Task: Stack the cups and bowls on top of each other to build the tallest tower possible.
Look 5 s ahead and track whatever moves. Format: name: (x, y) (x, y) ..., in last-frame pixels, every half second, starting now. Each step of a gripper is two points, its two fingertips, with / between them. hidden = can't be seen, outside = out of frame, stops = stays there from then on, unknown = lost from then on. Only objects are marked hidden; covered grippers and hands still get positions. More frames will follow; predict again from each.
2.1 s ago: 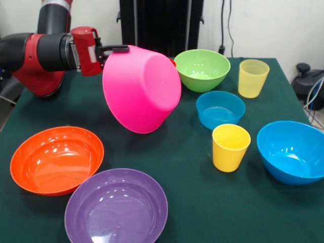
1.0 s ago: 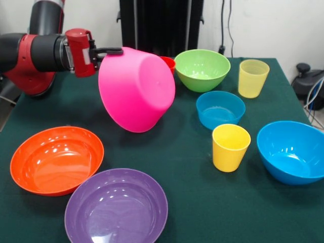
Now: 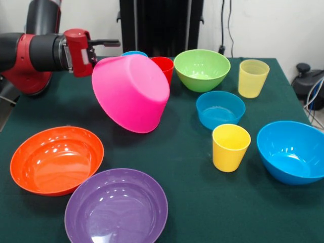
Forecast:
pink bowl: (131, 93) (128, 93) (124, 95) (120, 96) (116, 94) (108, 90) (103, 89) (110, 100) (110, 104) (108, 106) (104, 108)
blue cup: (135, 68) (135, 68) (135, 68) (135, 66) (136, 64) stops
gripper: (121, 47)/(123, 60) (117, 47)/(119, 64) (110, 50)/(112, 66) (110, 61)/(109, 74) (116, 63)/(112, 76) (111, 54)/(105, 65) (107, 57)/(100, 68) (114, 72)/(105, 83) (115, 78)/(106, 88) (113, 79)/(103, 88) (90, 75)/(79, 82)

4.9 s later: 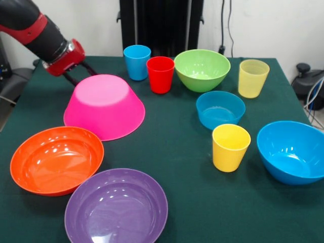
gripper: (96, 78)/(85, 86) (78, 64)/(65, 71) (82, 68)/(68, 74) (96, 80)/(80, 84) (112, 61)/(92, 65) (139, 57)/(118, 58) (148, 65)/(127, 64) (133, 56)/(113, 52) (115, 28)/(94, 23) (110, 16)/(88, 10) (132, 38)/(111, 33)

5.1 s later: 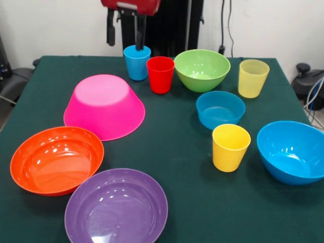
gripper: (136, 47)/(115, 43) (137, 53)/(118, 50) (128, 42)/(110, 41) (129, 43)/(112, 43) (143, 54)/(127, 56) (144, 55)/(129, 56) (144, 53)/(128, 55) (144, 54)/(129, 57) (144, 55)/(130, 58) (142, 54)/(128, 56) (137, 52)/(123, 54)

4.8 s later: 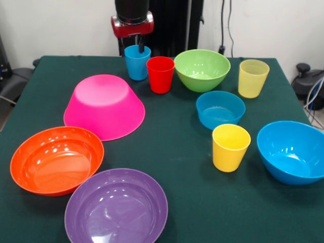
blue cup: (137, 62) (137, 62) (140, 62) (142, 61) (146, 58) (146, 58) (137, 55) (115, 46) (101, 40) (97, 40) (95, 46)
gripper: (140, 53)/(126, 55) (136, 52)/(122, 54) (141, 53)/(128, 56) (144, 55)/(131, 58) (137, 56)/(137, 56) (136, 56)/(136, 56) (127, 53)/(127, 53) (100, 41)/(100, 41) (86, 34)/(86, 34) (84, 35)/(84, 35) (80, 43)/(80, 43)

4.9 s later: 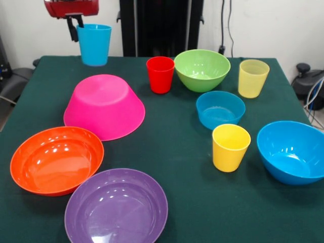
blue cup: (94, 45) (96, 54) (99, 62) (100, 63) (100, 64) (100, 64) (101, 69) (102, 75) (100, 76) stops
gripper: (82, 40)/(82, 40) (83, 49)/(83, 49) (87, 58)/(87, 58) (88, 63)/(88, 63) (87, 65)/(87, 65) (87, 66)/(87, 66) (88, 69)/(88, 69) (89, 74)/(89, 74) (88, 75)/(88, 75) stops

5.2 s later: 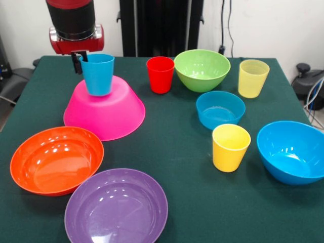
blue cup: (98, 74) (103, 69) (103, 69) (103, 69) (103, 69) (103, 69) (101, 69) stops
gripper: (85, 73)/(85, 73) (89, 68)/(89, 68) (90, 69)/(90, 69) (90, 69)/(90, 69) (90, 69)/(90, 69) (90, 69)/(90, 69) (99, 68)/(82, 70) (99, 68)/(82, 70) (96, 65)/(78, 67) (82, 50)/(63, 50) (80, 41)/(60, 40)

